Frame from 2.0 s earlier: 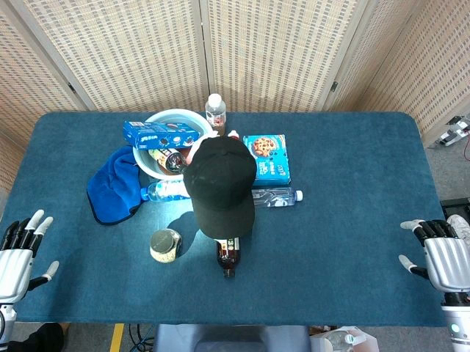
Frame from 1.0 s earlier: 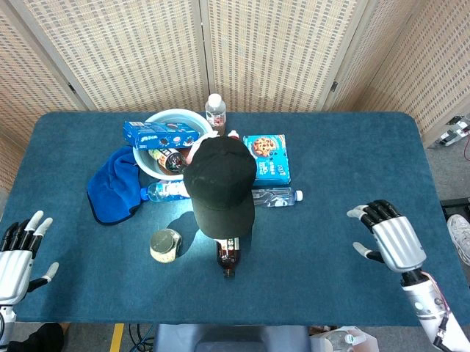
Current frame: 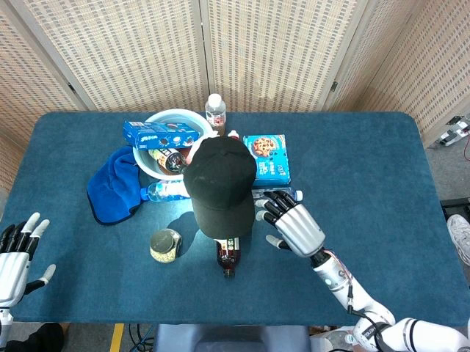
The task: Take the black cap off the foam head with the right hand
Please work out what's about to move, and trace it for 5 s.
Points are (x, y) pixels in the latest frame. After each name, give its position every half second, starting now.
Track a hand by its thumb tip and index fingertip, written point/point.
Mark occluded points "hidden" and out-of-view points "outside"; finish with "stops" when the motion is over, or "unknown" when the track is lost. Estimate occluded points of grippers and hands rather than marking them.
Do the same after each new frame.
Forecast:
black baseball cap: (221, 187) (221, 187) (219, 186) (217, 186) (218, 186) (219, 185) (219, 181) (218, 173) (216, 162) (215, 144) (220, 116)
clear plastic bottle with white cap: (272, 197) (272, 197) (272, 197) (274, 206) (277, 219) stops
right robot hand: (267, 237)/(257, 219) (254, 236)/(243, 218) (245, 235)/(231, 215) (238, 234)/(223, 215) (234, 233)/(222, 218) (232, 231)/(224, 221) (233, 227)/(227, 218) (235, 215)/(230, 204) (233, 200)/(228, 187) (232, 178)/(226, 165) (238, 154)/(231, 139)

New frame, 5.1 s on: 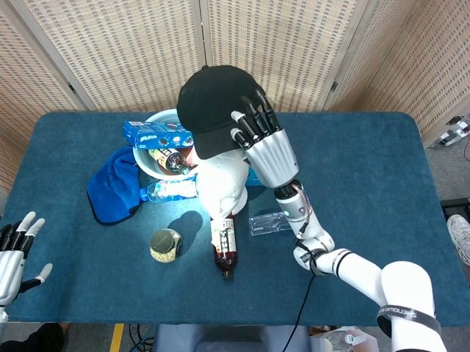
black baseball cap: (222, 109) (269, 92) (295, 150) (307, 169) (307, 170) (304, 170) (303, 172) (305, 179) stops
left robot hand: (50, 265)/(43, 219) (54, 265)/(48, 220) (57, 267)/(51, 221) (60, 268)/(55, 223) (63, 267)/(58, 223) (63, 268)/(59, 223) (62, 268)/(57, 224) (62, 268)/(57, 224) (64, 267)/(60, 222) (66, 265)/(62, 220) (70, 264)/(67, 219)
right robot hand: (240, 149)/(233, 133) (282, 141)/(280, 125) (309, 186)/(310, 175) (322, 201)/(322, 191) (321, 204)/(322, 194) (317, 203)/(317, 194) (319, 206)/(316, 188) (332, 213)/(323, 172) (356, 224)/(348, 179) (384, 241)/(378, 204) (399, 266)/(397, 231)

